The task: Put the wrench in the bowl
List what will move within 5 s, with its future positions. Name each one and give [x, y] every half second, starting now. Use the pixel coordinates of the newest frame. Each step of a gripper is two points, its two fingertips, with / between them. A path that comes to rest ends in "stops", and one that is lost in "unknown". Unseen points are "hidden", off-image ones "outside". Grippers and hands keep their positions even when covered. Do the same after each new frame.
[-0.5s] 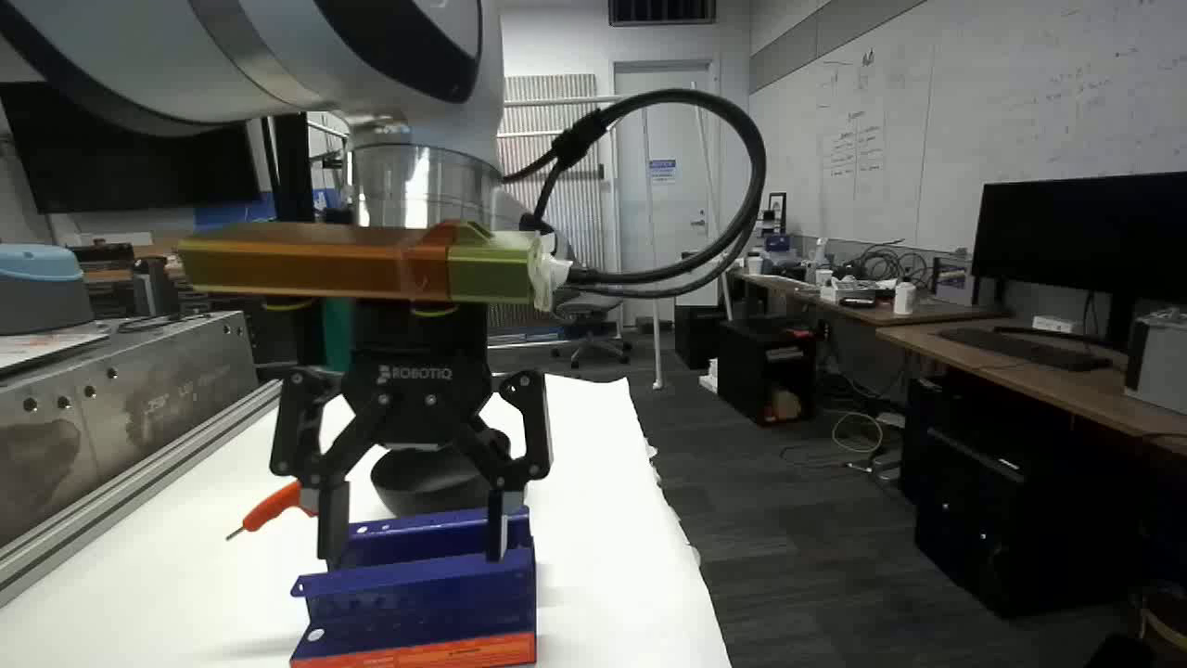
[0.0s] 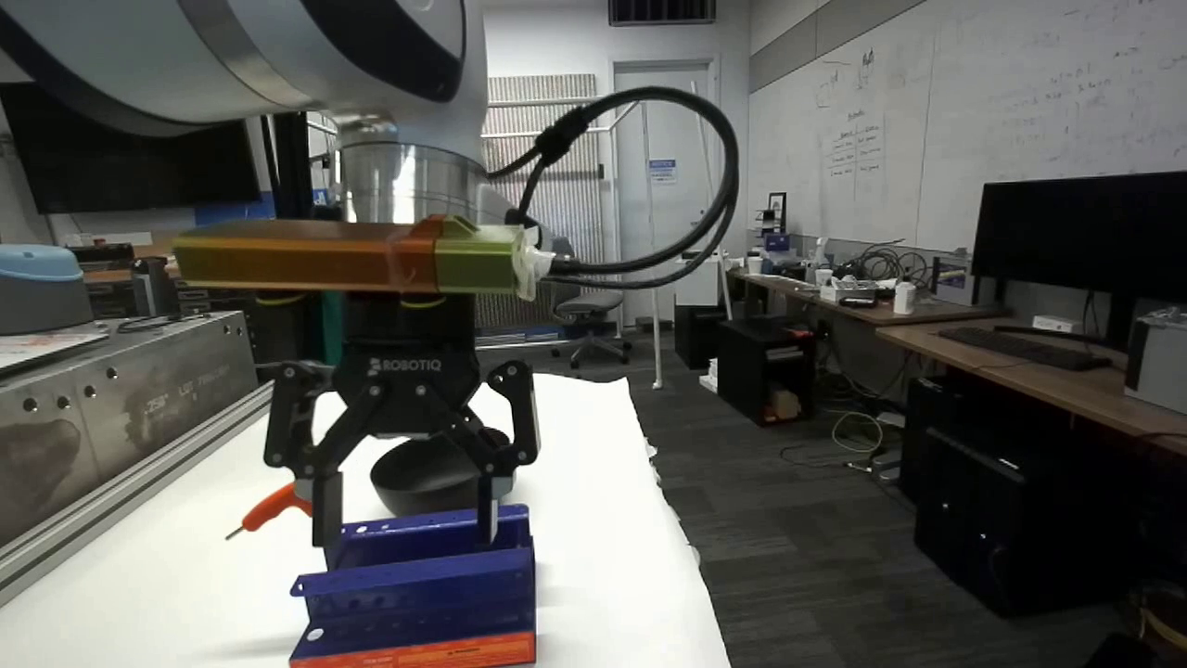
orange T-handle wrench: [295, 507] [295, 507] [295, 507] [295, 507] [295, 507] [283, 476] [259, 410] [234, 345] [330, 379] [386, 440] [386, 467]
gripper: [481, 543]/[333, 545] [387, 473]/[280, 482] [356, 457]/[284, 447] [344, 474]/[295, 459] [317, 517]/[289, 498] [300, 523]/[292, 517] [250, 478]/[243, 476] [191, 349]/[184, 351] [359, 367]/[349, 370] [390, 444]/[379, 445] [399, 464]/[387, 465]

